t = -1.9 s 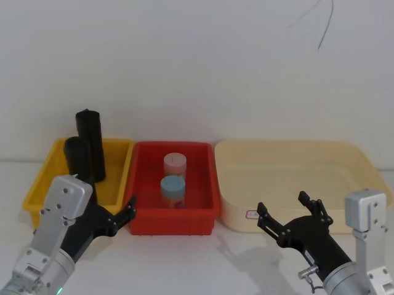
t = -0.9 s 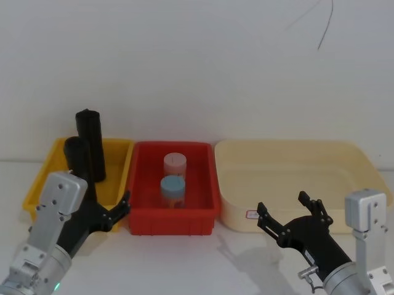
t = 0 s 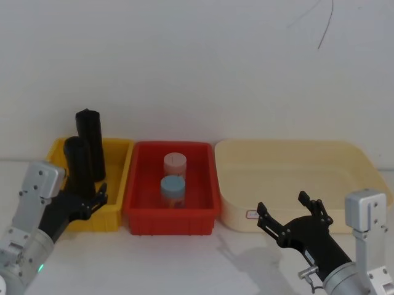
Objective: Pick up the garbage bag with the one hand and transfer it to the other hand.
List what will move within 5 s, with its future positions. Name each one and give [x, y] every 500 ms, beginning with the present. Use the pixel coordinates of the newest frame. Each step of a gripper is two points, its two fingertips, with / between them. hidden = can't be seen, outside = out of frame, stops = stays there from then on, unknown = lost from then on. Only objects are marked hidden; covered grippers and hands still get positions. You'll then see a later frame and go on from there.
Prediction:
black garbage bag roll: [81, 175] [81, 175] [81, 175] [81, 175] [81, 175] [81, 175] [90, 159] [98, 143] [134, 129] [173, 136] [209, 156]
robot's left gripper: [65, 170]/[104, 185] [65, 163]/[102, 177] [66, 159]/[103, 173] [63, 156]/[100, 169] [62, 153]/[98, 166] [65, 151]/[98, 162] [71, 142]/[91, 148] [93, 116]/[110, 123] [130, 100]/[144, 107] [173, 105]/[186, 113] [216, 126]/[227, 135]

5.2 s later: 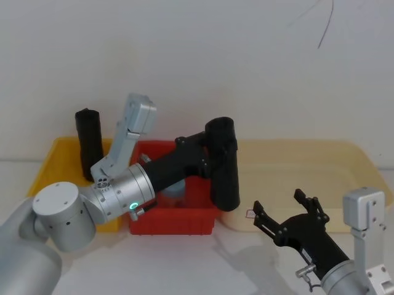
black garbage bag roll: [223, 164] [225, 168] [225, 169] [225, 169] [225, 169] [224, 169] [221, 170] [229, 166] [245, 158] [283, 151] [302, 176]
robot's left gripper: [225, 133]/[236, 142] [228, 137]/[239, 146] [228, 138]/[238, 146] [228, 138]/[239, 146] [228, 138]/[238, 147] [228, 138]/[238, 147] [228, 138]/[238, 147] [227, 137]/[241, 148] [220, 133]/[246, 153] stops
robot's right gripper: [255, 206]/[294, 193] [248, 203]/[287, 189] [242, 202]/[280, 187] [223, 204]/[260, 186] [214, 200]/[249, 180] [207, 195]/[240, 175] [204, 188]/[224, 176] [205, 184]/[224, 174] [232, 173]/[251, 164] [275, 153]/[295, 146] [293, 145]/[320, 136]

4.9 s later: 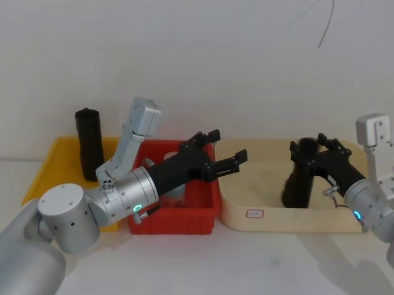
robot's left gripper: [220, 132]/[246, 153] [220, 132]/[246, 153] [212, 129]/[239, 149] [177, 114]/[208, 132] [131, 94]/[167, 111] [88, 76]/[129, 94] [71, 68]/[114, 86] [66, 66]/[110, 84] stops
robot's right gripper: [292, 145]/[317, 137] [295, 147]/[329, 133] [282, 133]/[317, 116] [244, 131]/[277, 109] [203, 136]/[234, 112] [170, 152]/[199, 128] [158, 178]/[184, 152] [157, 196]/[182, 171] [156, 196]/[180, 171] [152, 194]/[176, 170] [154, 194]/[176, 173]

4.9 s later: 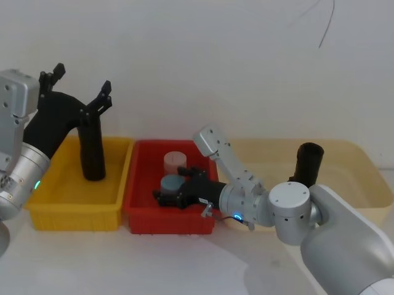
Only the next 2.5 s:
small jar with blue lid: [173, 193] [172, 192] [172, 171] [203, 145] [229, 150] [236, 183]
robot's right gripper: [153, 195]/[177, 172] [158, 191]/[174, 176] [159, 166]/[175, 150] [188, 133]/[207, 117] [218, 142]/[237, 127] [232, 160]/[254, 143]

